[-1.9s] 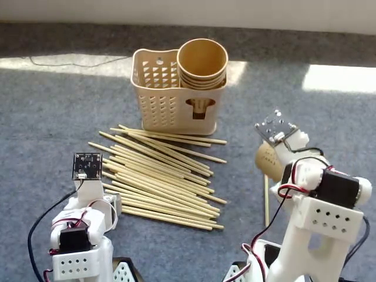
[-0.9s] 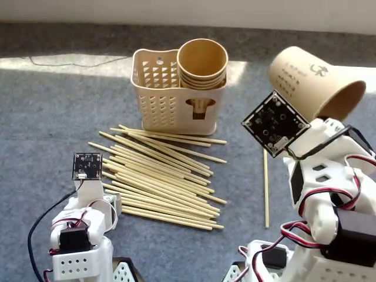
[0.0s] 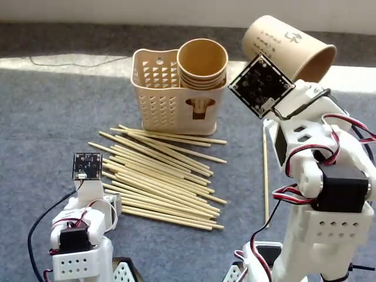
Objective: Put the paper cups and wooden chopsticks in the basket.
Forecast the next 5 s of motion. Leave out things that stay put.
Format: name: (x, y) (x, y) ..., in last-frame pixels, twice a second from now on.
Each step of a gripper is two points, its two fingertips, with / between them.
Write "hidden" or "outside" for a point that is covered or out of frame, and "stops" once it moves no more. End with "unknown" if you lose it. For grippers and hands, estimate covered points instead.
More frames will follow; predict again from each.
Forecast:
brown paper cup: (290, 51) (284, 45) (263, 35) (245, 35) (241, 40) (233, 43) (222, 46) (219, 46) (219, 44) (214, 46) (204, 57)
right gripper: (295, 85)/(300, 80) (289, 74)/(294, 70) (268, 64)/(273, 60) (251, 61)/(255, 57) (247, 63)/(251, 59) (238, 65)/(242, 61) (224, 67)/(228, 63) (217, 65)/(223, 60) (210, 64)/(220, 51) (192, 64)/(209, 41) (174, 67)/(193, 42)

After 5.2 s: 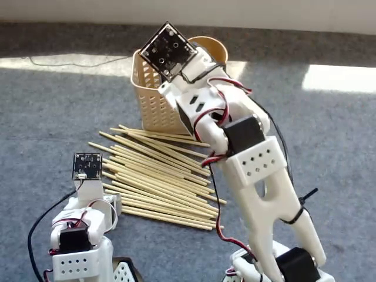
right gripper: (172, 69)/(190, 43) (189, 104)/(206, 87) (199, 154)/(212, 143) (209, 186)/(220, 177) (220, 186)/(228, 181) (236, 190)/(241, 189) (239, 200)/(244, 198) (240, 202)/(244, 201) (248, 202)/(252, 201) (252, 198)/(257, 198) (261, 181)/(266, 181)

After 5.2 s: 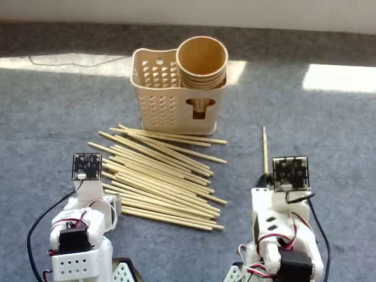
wooden chopstick: (266, 177) hidden hidden (266, 177) (268, 176) (271, 176) (271, 176) hidden (278, 128) (264, 140) (260, 169)
right gripper: (265, 175)/(270, 175) (256, 166)/(266, 165) (259, 162)/(273, 162) (261, 159)/(273, 159) (265, 155)/(272, 155) (268, 151)/(274, 151) (272, 151)/(277, 151) (282, 127)/(287, 128) (273, 99)/(278, 98) (259, 115)/(264, 116) (255, 146)/(259, 147)

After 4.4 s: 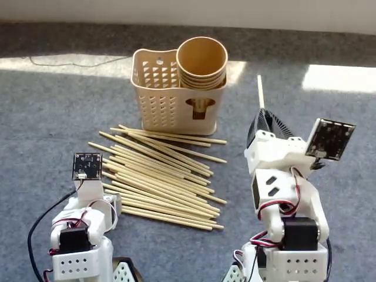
wooden chopstick: (265, 134) (261, 163) (258, 175) (254, 174) (251, 173) (232, 116) (213, 58) (180, 36) (160, 39) (153, 76) (151, 94)
right gripper: (260, 109)/(265, 109) (256, 140)/(260, 141) (254, 152)/(259, 153) (255, 151)/(259, 152) (255, 150)/(260, 152) (237, 94)/(243, 94) (219, 37)/(225, 37) (183, 15)/(190, 14) (154, 22)/(161, 20) (153, 46)/(159, 44) (172, 81)/(177, 79)

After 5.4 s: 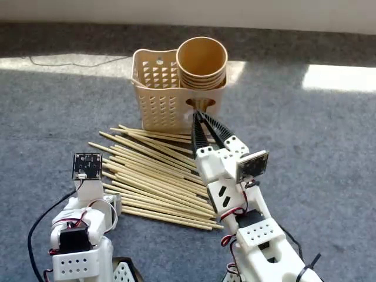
left gripper: (101, 203)/(96, 203) (101, 203)/(96, 203) (101, 199)/(96, 199) (100, 186)/(96, 185) (108, 172)/(104, 170) (126, 179)/(123, 176) (138, 201)/(136, 196) (143, 215)/(141, 205) stops
right gripper: (195, 112)/(199, 111) (217, 108)/(221, 107) (232, 106)/(236, 106) (241, 107)/(245, 107) (257, 108)/(261, 107) (266, 108)/(269, 107) (269, 107)/(272, 107) (273, 108)/(276, 107) stops

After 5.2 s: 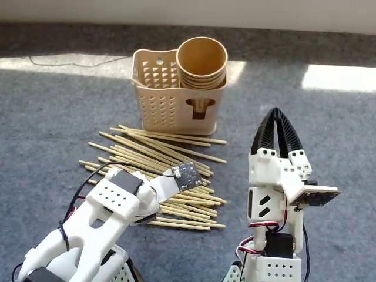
wooden chopstick: (156, 223) (156, 223) (156, 223) (156, 223) (157, 227) (157, 230) (158, 235) stops
left gripper: (143, 216)/(140, 207) (149, 222)/(145, 211) (149, 225)/(145, 214) (150, 224)/(147, 217) (152, 226)/(149, 219) (153, 226)/(150, 217) (151, 232)/(148, 224) (142, 220)/(138, 210) (145, 227)/(140, 216) (151, 234)/(146, 223) (153, 235)/(148, 225)

